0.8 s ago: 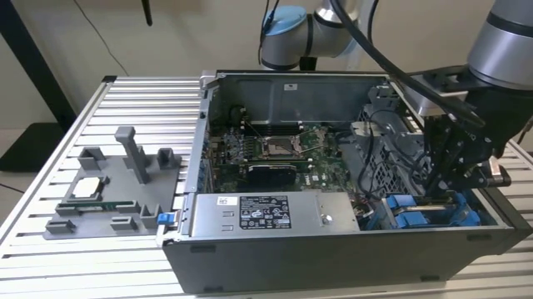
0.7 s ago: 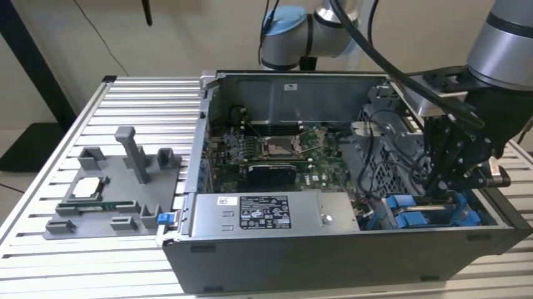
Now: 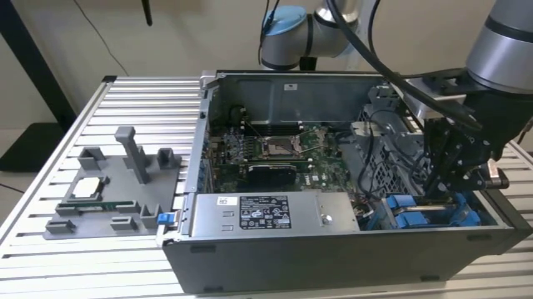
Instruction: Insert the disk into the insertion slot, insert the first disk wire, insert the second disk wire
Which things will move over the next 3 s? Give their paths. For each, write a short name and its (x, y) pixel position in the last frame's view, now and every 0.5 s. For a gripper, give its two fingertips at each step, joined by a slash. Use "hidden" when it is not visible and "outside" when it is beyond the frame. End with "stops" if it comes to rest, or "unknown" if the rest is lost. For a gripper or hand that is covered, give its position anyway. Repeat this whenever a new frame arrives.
gripper: (434, 190)/(434, 190) (432, 193)/(432, 193) (425, 177)/(444, 204) (426, 157)/(460, 204) (432, 148)/(468, 195) (435, 142)/(473, 190) (437, 139)/(476, 186)

